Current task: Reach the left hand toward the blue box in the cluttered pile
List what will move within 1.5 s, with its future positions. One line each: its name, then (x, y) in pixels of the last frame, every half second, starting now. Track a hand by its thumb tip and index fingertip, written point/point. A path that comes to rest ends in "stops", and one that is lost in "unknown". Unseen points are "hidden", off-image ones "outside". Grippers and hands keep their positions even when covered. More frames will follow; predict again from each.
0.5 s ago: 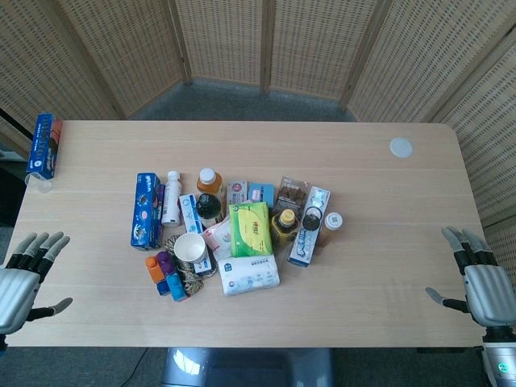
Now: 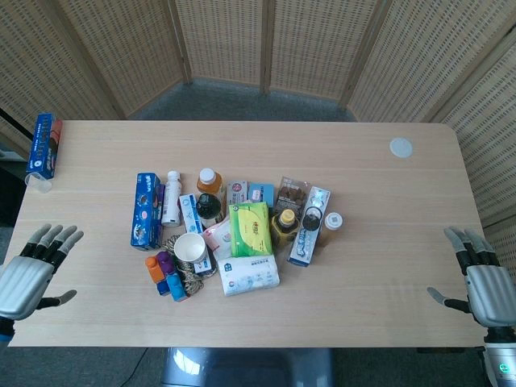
left hand: (75, 292)/(82, 233) (81, 251)/(117, 210) (135, 235)/(155, 213) (131, 231)/(154, 221)
right hand: (428, 289)/(445, 230) (429, 288)/(446, 229) (433, 286)/(452, 227) (436, 286)/(456, 226)

